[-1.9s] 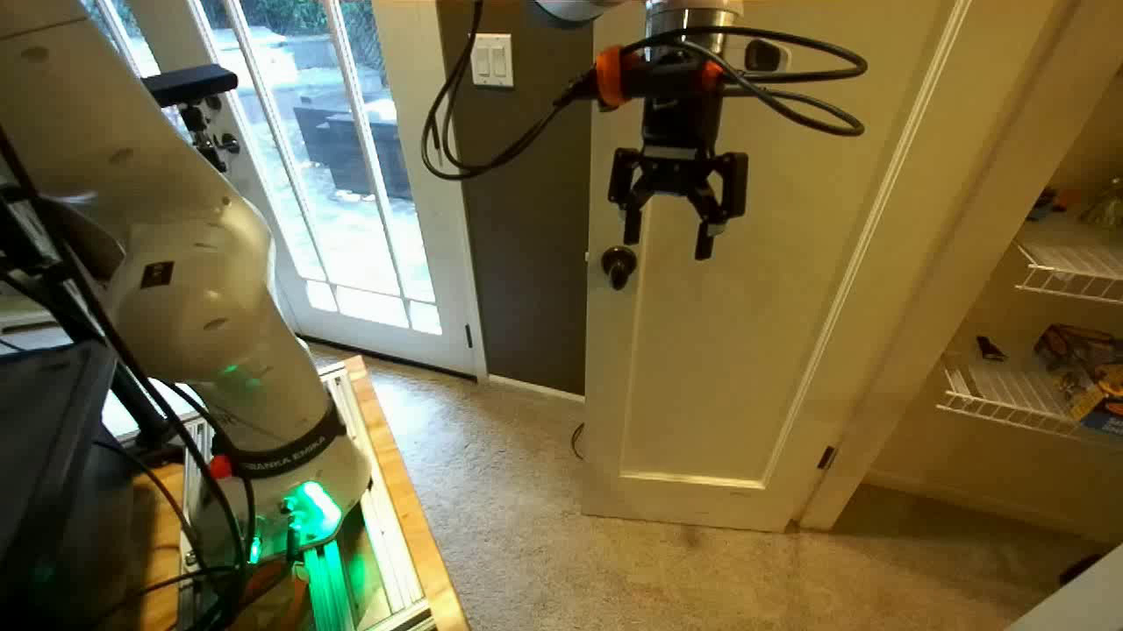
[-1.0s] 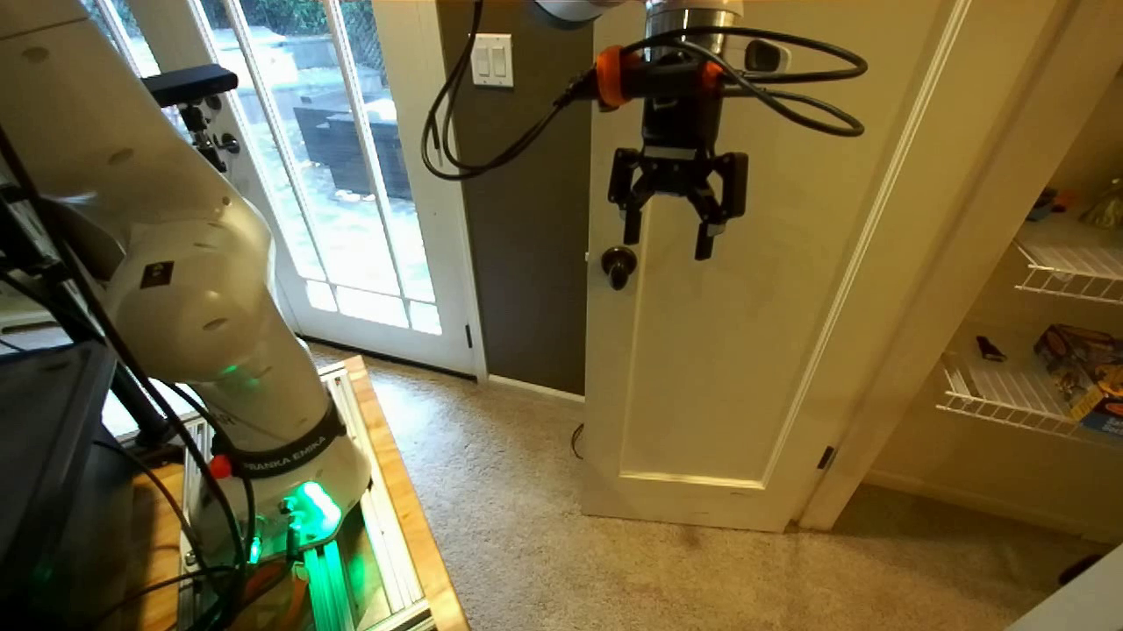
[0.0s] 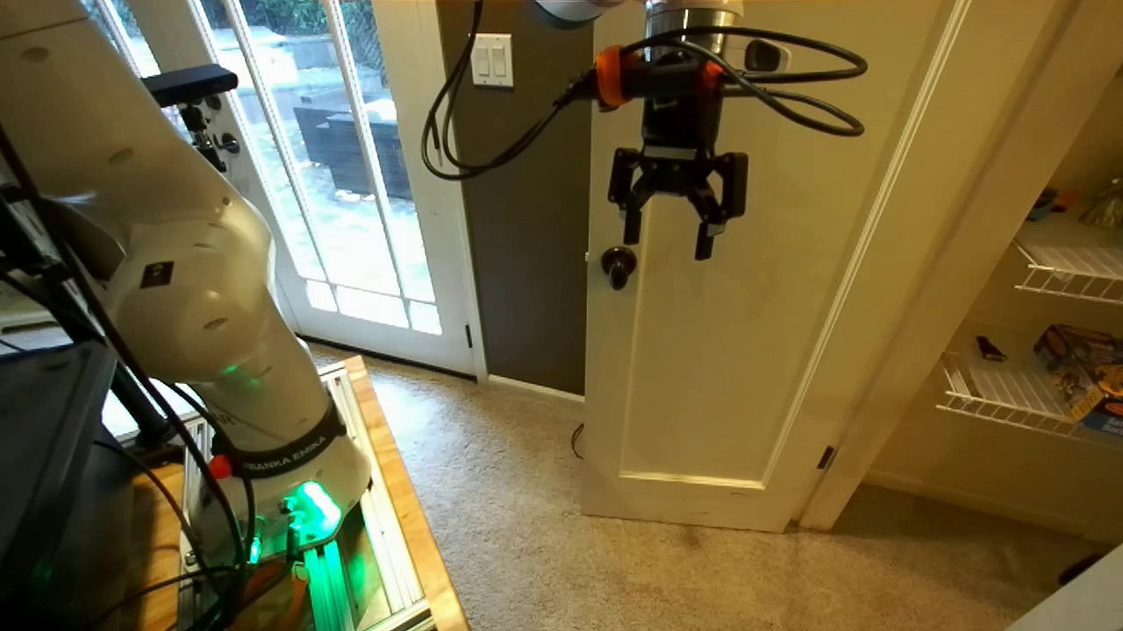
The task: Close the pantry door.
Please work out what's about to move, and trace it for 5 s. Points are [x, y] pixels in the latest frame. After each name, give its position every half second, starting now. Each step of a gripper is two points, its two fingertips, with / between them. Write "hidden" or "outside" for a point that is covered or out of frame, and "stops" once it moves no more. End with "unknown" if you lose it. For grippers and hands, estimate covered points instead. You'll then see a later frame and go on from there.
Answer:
gripper: [702, 259]/[636, 245] [702, 259]/[636, 245] [698, 234]/[634, 227] [666, 159]/[606, 179] [603, 95]/[555, 135] [576, 75]/[535, 121] [576, 75]/[535, 122] [555, 54]/[520, 103] [558, 24]/[529, 77] [578, 16]/[554, 71] [593, 27]/[569, 83]

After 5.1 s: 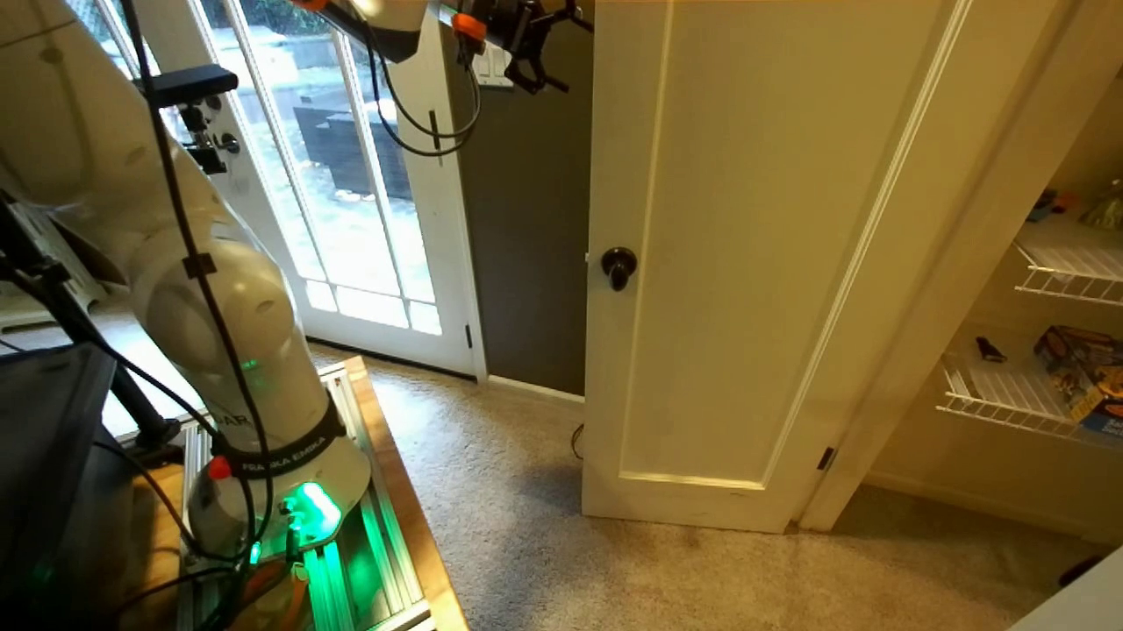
white pantry door: [769, 235] [769, 235] [769, 235] [769, 235] [769, 236] [772, 240] [783, 248] [801, 258] [826, 268] [851, 276] [873, 281]
gripper: [593, 27]/[569, 83] [579, 24]/[556, 78] [578, 2]/[559, 61] [601, 15]/[582, 72] [616, 21]/[595, 78] [621, 22]/[599, 82] [651, 19]/[626, 86] [687, 17]/[656, 94] [745, 18]/[708, 110] [811, 27]/[768, 134] outside/[842, 124]

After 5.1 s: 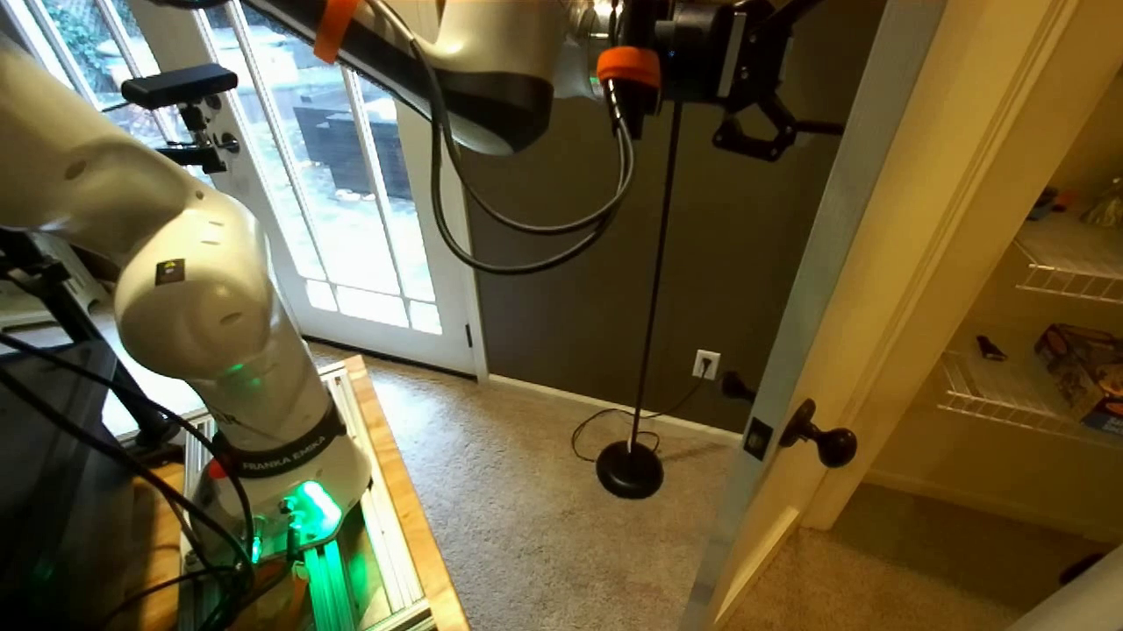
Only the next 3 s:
white pantry door: [876, 282] [902, 288] [934, 291] [962, 294] stops
gripper: outside/[852, 121] outside/[922, 130] [1061, 30]/[994, 173] outside/[1053, 172] [837, 119]/[782, 198] [666, 194]/[619, 237] [663, 197]/[616, 239]

